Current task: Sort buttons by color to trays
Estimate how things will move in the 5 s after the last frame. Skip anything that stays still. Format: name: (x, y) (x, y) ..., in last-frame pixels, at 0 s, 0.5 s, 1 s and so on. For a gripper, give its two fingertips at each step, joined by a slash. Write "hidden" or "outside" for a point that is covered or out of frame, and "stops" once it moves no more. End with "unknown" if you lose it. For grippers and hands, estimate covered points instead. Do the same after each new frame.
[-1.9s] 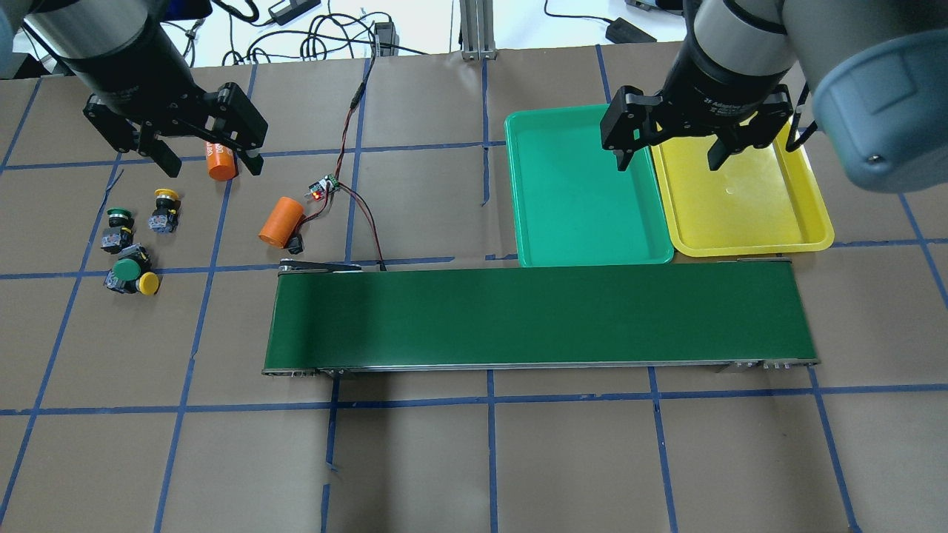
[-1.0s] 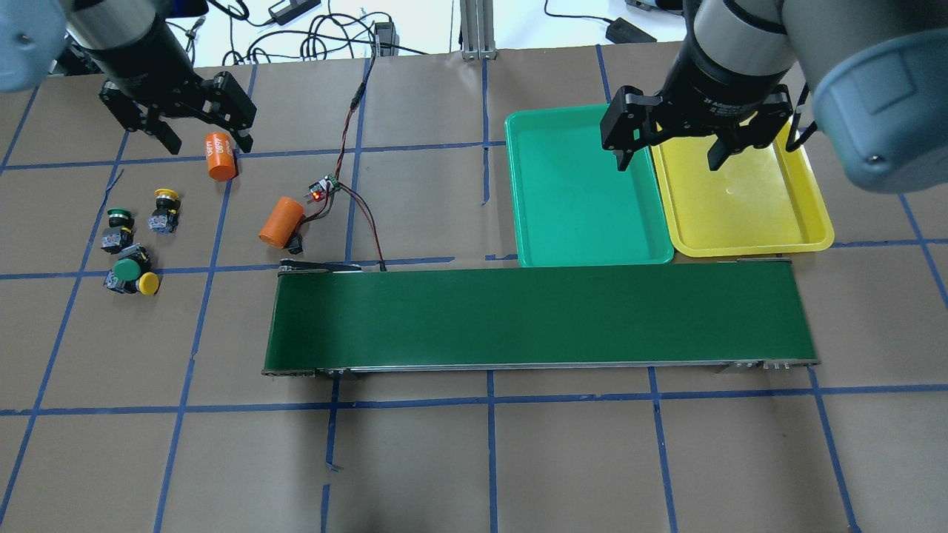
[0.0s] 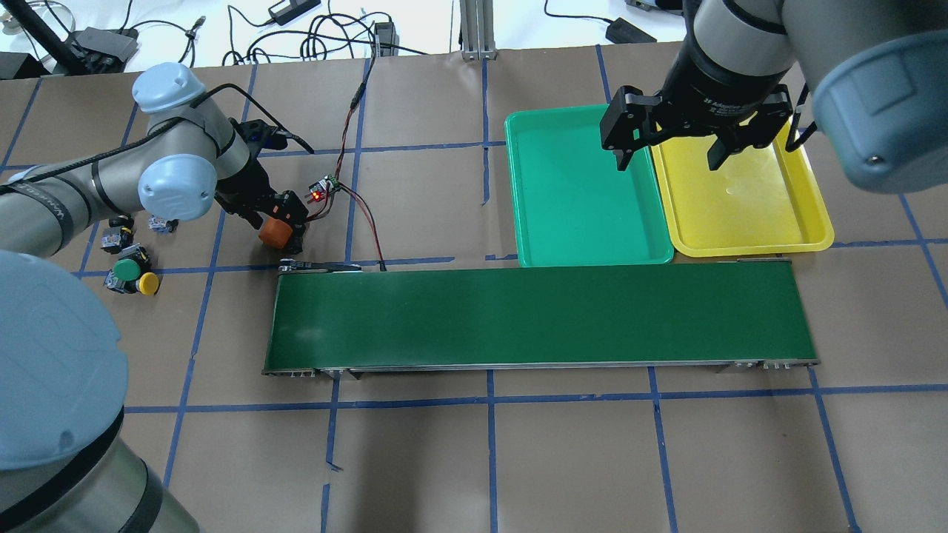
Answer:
plain orange cylinder: (281, 224) (269, 218) (278, 235) (309, 288) (325, 303) (352, 320) (370, 326) (371, 315) (375, 308) (384, 306) (393, 306)
orange cylinder marked 4680: hidden hidden hidden hidden hidden (219, 155) (219, 155) (219, 155) (220, 156) (222, 162) (226, 178)
robot's left gripper: (264, 229)/(303, 235) (264, 224)/(286, 229) (272, 240)/(294, 253) (301, 289)/(321, 306) (291, 281)/(329, 311) (216, 220)/(263, 234) (178, 157)/(228, 151) (178, 149)/(225, 140) (194, 166)/(238, 156) (208, 169)/(234, 162) (214, 184)/(239, 176)

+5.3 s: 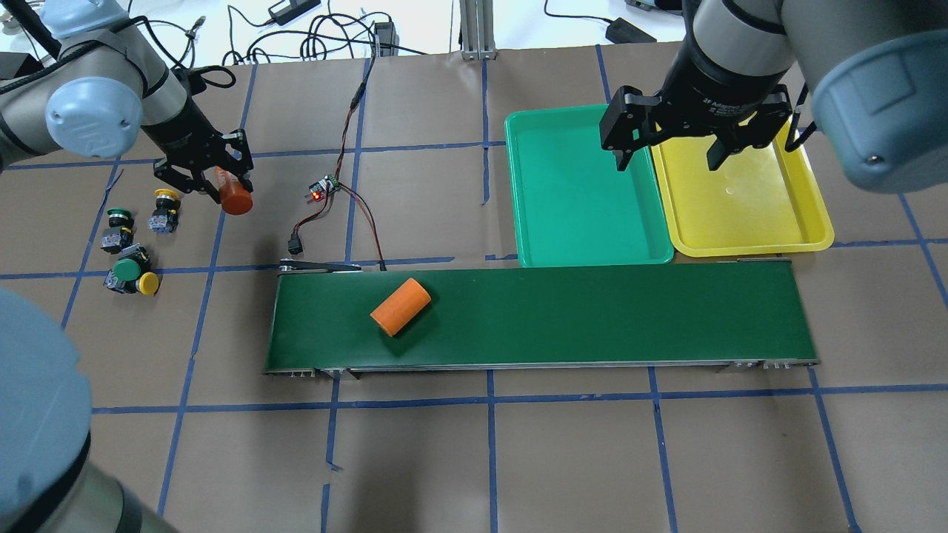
plain orange cylinder: (400, 306) (413, 306) (424, 306) (435, 306) (446, 306) (455, 305) (466, 305) (477, 305) (488, 305) (500, 305) (512, 304)
orange cylinder marked 4680: (230, 190) (305, 263) (330, 300) (349, 311) (365, 306) (374, 306) (382, 309) (391, 309) (403, 309) (414, 309) (425, 309)
green push button: (130, 264) (130, 264) (130, 264) (130, 264) (130, 264) (130, 264) (130, 264) (129, 260) (122, 249) (209, 259) (279, 281)
robot's left gripper: (240, 215)/(268, 203) (297, 280)/(325, 263) (306, 322)/(341, 298) (217, 281)/(277, 255) (92, 261)/(152, 247) (83, 254)/(136, 244) (106, 261)/(155, 251) (123, 260)/(149, 255) (121, 248)/(144, 243) (201, 264)/(225, 255) (294, 292)/(315, 277)

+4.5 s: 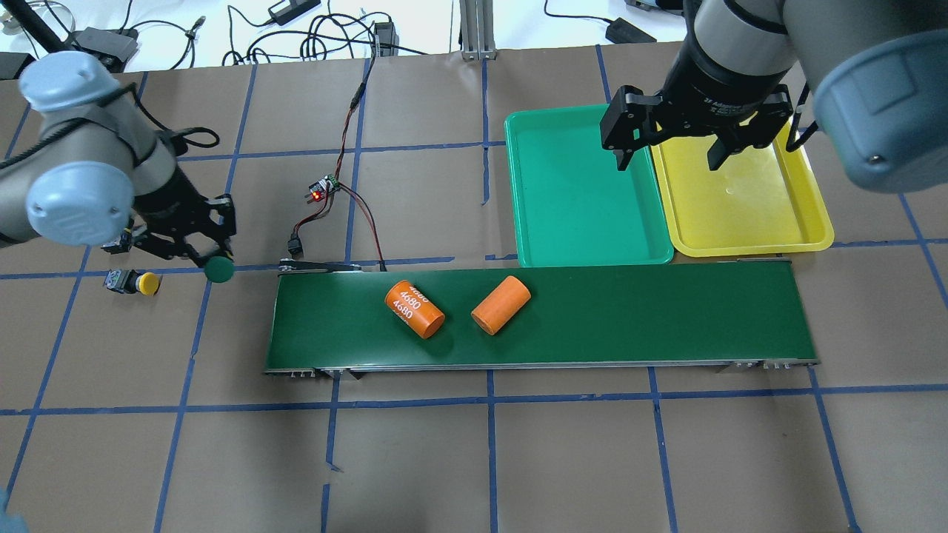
plain orange cylinder: (501, 305) (512, 304) (524, 303) (534, 303) (545, 303) (557, 303) (568, 303) (579, 303) (590, 303) (603, 303) (615, 302)
orange cylinder marked 4680: (415, 309) (426, 309) (436, 309) (446, 308) (457, 308) (468, 309) (479, 309) (489, 309) (500, 309) (512, 309) (524, 309)
green push button: (213, 259) (283, 282) (347, 303) (357, 303) (368, 302) (379, 302) (390, 302) (401, 302) (411, 302) (423, 302) (435, 302)
yellow push button: (132, 281) (132, 281) (132, 281) (132, 281) (132, 282) (132, 282) (132, 285) (134, 290) (137, 294) (189, 283) (258, 279)
robot's left gripper: (207, 266)/(231, 256) (298, 293)/(318, 278) (285, 292)/(320, 265) (149, 271)/(208, 247) (72, 272)/(129, 257) (86, 285)/(138, 270) (101, 297)/(150, 280) (108, 302)/(155, 284) (120, 302)/(152, 290) (155, 295)/(185, 281) (237, 291)/(266, 271)
robot's right gripper: (624, 163)/(707, 163) (623, 163)/(706, 163) (623, 163)/(707, 163) (625, 163)/(708, 164) (625, 163)/(708, 164) (626, 162)/(709, 162) (647, 164)/(733, 160) (675, 204)/(758, 193) (665, 241)/(744, 232) (660, 245)/(734, 238) (660, 234)/(734, 228)

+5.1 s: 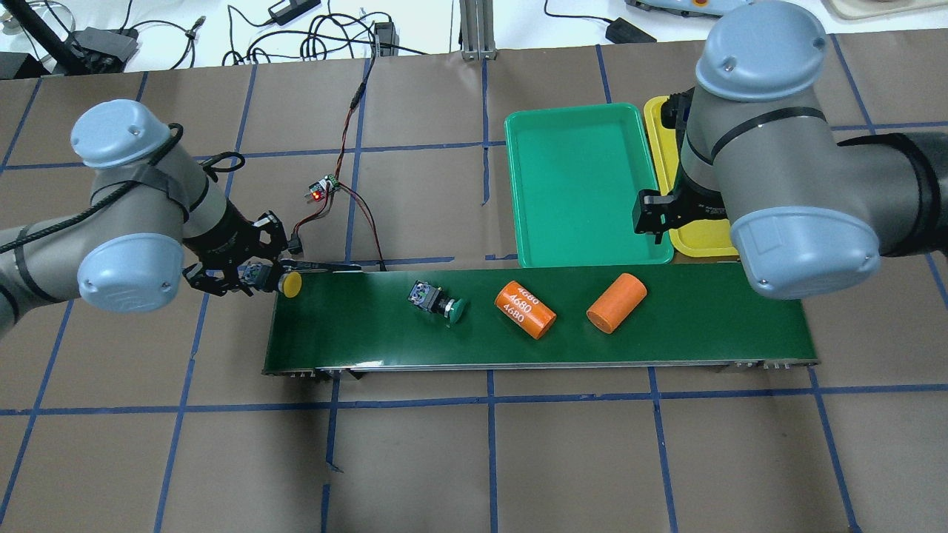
plain orange cylinder: (616, 302) (628, 302) (641, 302) (654, 302) (667, 302) (679, 301) (691, 301) (705, 300) (716, 299) (725, 297) (736, 296)
orange cylinder marked 4680: (526, 309) (537, 310) (549, 311) (561, 311) (574, 311) (586, 309) (598, 309) (612, 309) (624, 308) (633, 308) (645, 308)
green push button: (437, 302) (448, 302) (460, 302) (472, 301) (485, 301) (497, 301) (509, 301) (521, 299) (532, 299) (541, 299) (554, 299)
yellow push button: (273, 280) (320, 291) (334, 298) (345, 298) (357, 297) (370, 296) (382, 296) (394, 296) (405, 296) (414, 296) (426, 296)
yellow push button: hidden (164, 210) hidden (164, 210) (164, 210) (164, 210) (164, 212) (186, 223) (259, 259) (287, 290) (311, 307)
robot's left gripper: (251, 293)/(279, 272) (300, 313)/(326, 288) (226, 283)/(278, 250) (135, 222)/(192, 209) (136, 207)/(184, 208) (141, 215)/(183, 219) (157, 224)/(176, 223) (178, 236)/(200, 233) (257, 274)/(282, 273) (297, 317)/(322, 318) (260, 285)/(314, 288)
robot's right gripper: (660, 236)/(733, 230) (652, 254)/(720, 249) (665, 255)/(732, 251) (663, 263)/(727, 248) (673, 287)/(710, 241) (688, 295)/(699, 237) (692, 301)/(690, 240) (690, 308)/(688, 247) stops

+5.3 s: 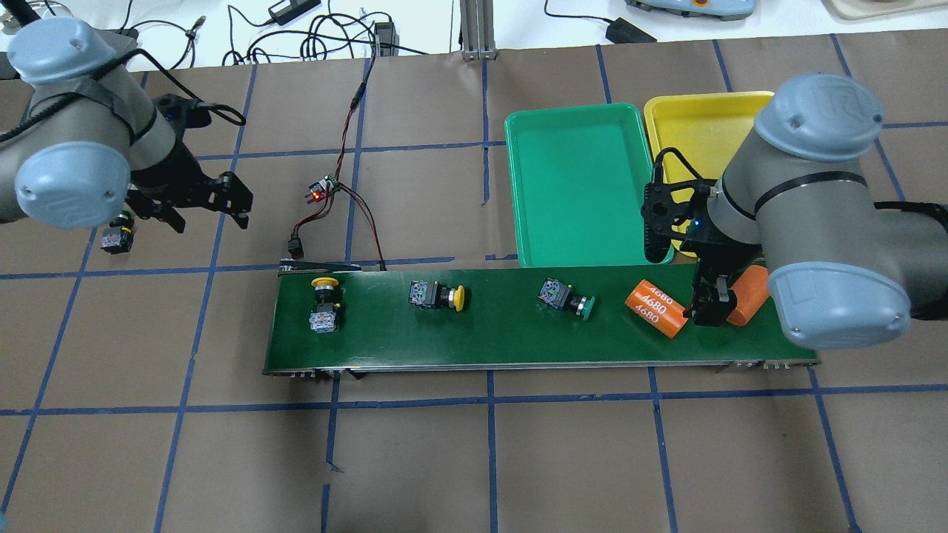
plain orange cylinder: (745, 296) (756, 295) (765, 295) hidden hidden hidden hidden hidden hidden (935, 280) (945, 273)
orange cylinder marked 4680: (658, 308) (671, 308) (684, 308) (698, 309) (712, 310) (724, 310) (732, 309) (742, 308) (755, 306) (771, 306) (783, 306)
green push button: (566, 299) (580, 298) (593, 298) (604, 297) (616, 297) (627, 296) (637, 298) (644, 287) (652, 256) (671, 212) (659, 186)
yellow push button: (437, 296) (450, 295) (462, 295) (474, 295) (486, 295) (497, 295) (509, 295) (519, 294) (530, 293) (544, 293) (555, 293)
yellow push button: (324, 305) (337, 305) (350, 304) (362, 303) (373, 303) (385, 303) (397, 303) (407, 303) (417, 302) (430, 302) (441, 302)
green push button: (117, 230) (117, 230) (117, 230) (128, 229) (149, 227) (185, 243) (247, 276) (285, 290) (296, 299) (313, 299) (324, 299)
robot's left gripper: (183, 231)/(241, 226) (91, 232)/(143, 224) (81, 237)/(127, 233) (103, 245)/(134, 242) (118, 241)/(139, 237) (184, 251)/(208, 250) (250, 287)/(275, 287) (283, 301)/(307, 300) (278, 300)/(315, 298) (227, 228)/(291, 225) (190, 177)/(265, 176)
robot's right gripper: (690, 312)/(687, 252) (688, 319)/(686, 259) (678, 326)/(677, 267) (670, 331)/(668, 272) (667, 334)/(665, 277) (662, 331)/(662, 276) (661, 332)/(661, 282) (659, 316)/(660, 292) (675, 262)/(674, 238) (699, 231)/(697, 208) (677, 196)/(673, 175)

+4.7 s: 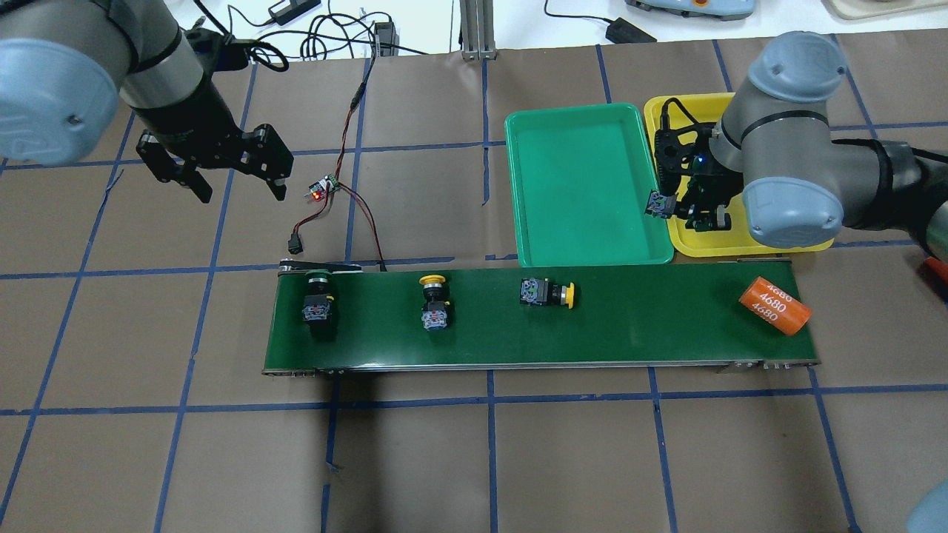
orange cylinder marked 4680: (775, 306) (787, 305) (801, 304) (822, 303) (871, 309) (918, 329) (940, 343) stops
green push button: (673, 207) (652, 176) (645, 183) (636, 187) (624, 179) stops
yellow push button: (548, 293) (559, 293) (571, 292) (584, 292) (596, 292) (608, 291) (620, 290) (633, 290) (645, 290) (657, 290) (670, 290)
yellow push button: (434, 302) (445, 302) (457, 302) (469, 302) (482, 301) (495, 301) (507, 301) (518, 301) (530, 300) (543, 299) (556, 299)
green push button: (317, 299) (328, 299) (340, 299) (352, 299) (365, 299) (377, 298) (388, 298) (401, 298) (413, 298) (424, 298) (438, 296)
robot's left gripper: (213, 202)/(281, 199) (185, 172)/(262, 172) (182, 190)/(258, 189) stops
robot's right gripper: (693, 224)/(690, 202) (672, 189)/(668, 168) (655, 185)/(649, 164) (658, 198)/(647, 155) (671, 202)/(659, 154) (706, 257)/(692, 208) (729, 318)/(716, 266) (722, 329)/(710, 276) (719, 327)/(707, 273) stops

